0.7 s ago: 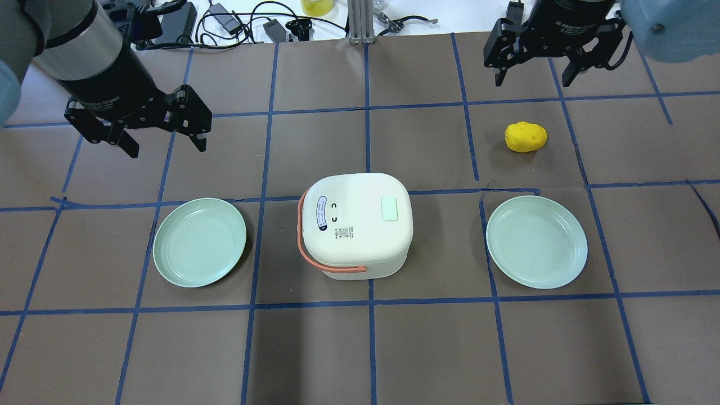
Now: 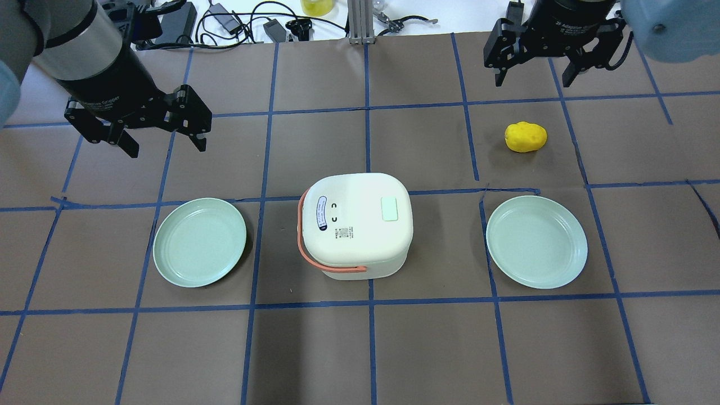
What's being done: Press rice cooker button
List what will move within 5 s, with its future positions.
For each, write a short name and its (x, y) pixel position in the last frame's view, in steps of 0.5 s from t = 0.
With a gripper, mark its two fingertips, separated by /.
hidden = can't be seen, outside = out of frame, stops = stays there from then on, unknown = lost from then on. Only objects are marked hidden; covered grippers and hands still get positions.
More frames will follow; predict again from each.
robot's right gripper: (501, 80)/(563, 81) (500, 81)/(562, 81) (500, 80)/(562, 81) (495, 83)/(551, 85) (471, 119)/(496, 119) (433, 158)/(435, 158) (405, 189)/(407, 189) (396, 201)/(397, 201) (393, 202)/(396, 202) (392, 200)/(396, 200) (379, 163)/(417, 165)

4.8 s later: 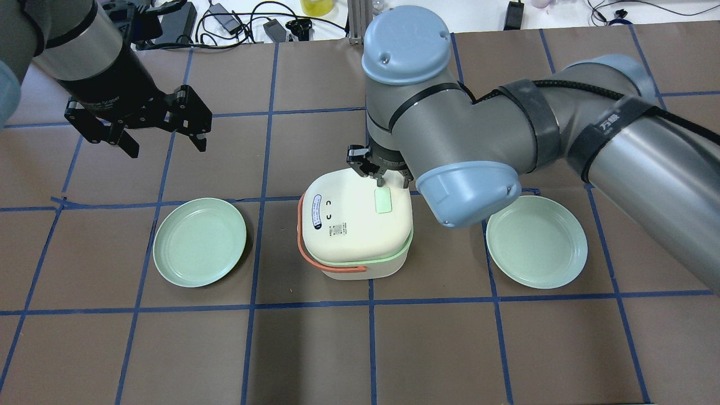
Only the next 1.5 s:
white rice cooker lid: (357, 215) (337, 209) (318, 202) (299, 196)
robot's right gripper: (384, 182)/(404, 183) (393, 135)/(449, 136) (449, 100)/(508, 98) (479, 80)/(539, 79)

